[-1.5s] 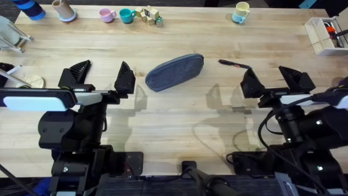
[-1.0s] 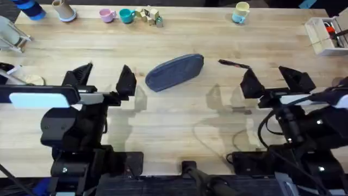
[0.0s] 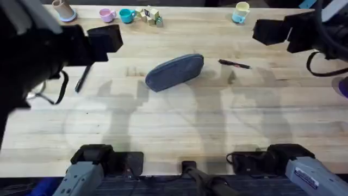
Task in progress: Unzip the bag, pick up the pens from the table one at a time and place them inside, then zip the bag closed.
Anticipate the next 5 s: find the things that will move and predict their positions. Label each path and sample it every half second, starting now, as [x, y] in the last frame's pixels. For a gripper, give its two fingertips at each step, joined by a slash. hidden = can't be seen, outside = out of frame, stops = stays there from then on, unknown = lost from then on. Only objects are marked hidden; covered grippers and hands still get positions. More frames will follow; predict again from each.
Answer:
robot's left gripper: [71, 33]/[109, 31] [110, 43]/[138, 56] [138, 59]/[155, 78] [142, 61]/[155, 81] [147, 68]/[157, 84] [154, 74]/[154, 75] stops
robot's right gripper: [259, 22]/[293, 16] [256, 22]/[289, 17] [256, 22]/[289, 16] [256, 22]/[289, 16] [256, 22]/[289, 16] [245, 26]/[273, 20] [224, 33]/[242, 25] [222, 37]/[237, 36] [220, 36]/[234, 38] [218, 39]/[231, 43] [205, 50]/[218, 54]

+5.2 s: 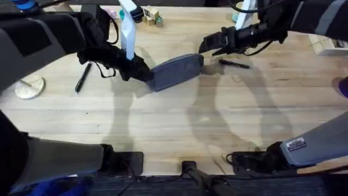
robot's right gripper: [200, 49]/[213, 52] [196, 51]/[205, 54] [199, 53]/[201, 53] [201, 48]/[201, 48] [194, 32]/[194, 32] [195, 37]/[205, 34] [211, 45]/[226, 30] [223, 47]/[237, 26] [225, 48]/[237, 24] [232, 52]/[236, 23] [230, 53]/[232, 24]

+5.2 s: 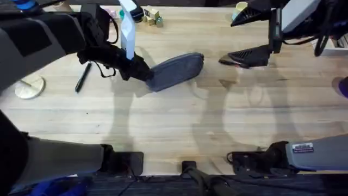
robot's right gripper: [229, 53]/[232, 24] [229, 53]/[232, 25] [223, 61]/[223, 34] [206, 65]/[205, 42] [202, 64]/[201, 51] [201, 58]/[201, 57] [201, 51]/[201, 51] [184, 54]/[184, 54] [164, 58]/[164, 58] [151, 68]/[150, 66] [159, 73]/[150, 44]

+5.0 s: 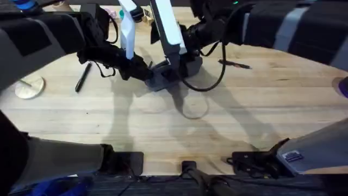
robot's left gripper: [154, 74]/[154, 74] [154, 74]/[154, 74] [154, 74]/[154, 74] [149, 67]/[159, 83] [141, 53]/[154, 73] [135, 48]/[150, 71] stops
robot's right gripper: [159, 73]/[150, 44] [162, 70]/[158, 41] [165, 50]/[170, 21] [175, 44]/[181, 14] [177, 55]/[180, 26] [184, 65]/[184, 37] [182, 58]/[182, 34] [181, 46]/[181, 46] [175, 62]/[175, 62] [171, 69]/[171, 67] [173, 78]/[169, 58]

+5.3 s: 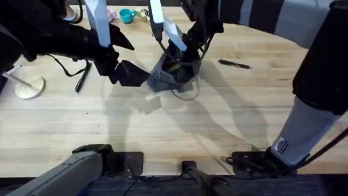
robot's right gripper: [173, 78]/[169, 58] [177, 72]/[174, 48] [192, 58]/[195, 31] [215, 64]/[223, 42] [243, 52]/[257, 36] [245, 53]/[257, 35] [242, 57]/[250, 39] [235, 64]/[241, 48] [226, 67]/[231, 51] [228, 59]/[228, 59] [223, 66]/[223, 65]

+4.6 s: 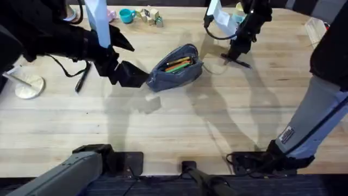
black and red pen: [237, 61] [230, 66] [216, 54] [201, 52] [183, 63] [178, 66] [177, 67] stops
robot's left gripper: [135, 50]/[150, 72] [135, 50]/[150, 72] [135, 50]/[150, 72] [135, 49]/[150, 71] [135, 49]/[150, 71] [135, 49]/[150, 71] [135, 49]/[150, 71] [118, 46]/[136, 65] [80, 53]/[104, 66] [78, 69]/[100, 75] [71, 74]/[94, 80]
robot's right gripper: [228, 59]/[228, 59] [221, 65]/[221, 65] [210, 49]/[209, 49] [193, 52]/[193, 52] [178, 63]/[178, 63] [168, 72]/[162, 66] [174, 78]/[158, 60] [173, 76]/[158, 55] [170, 58]/[161, 25] [169, 47]/[162, 11] [171, 45]/[165, 9]

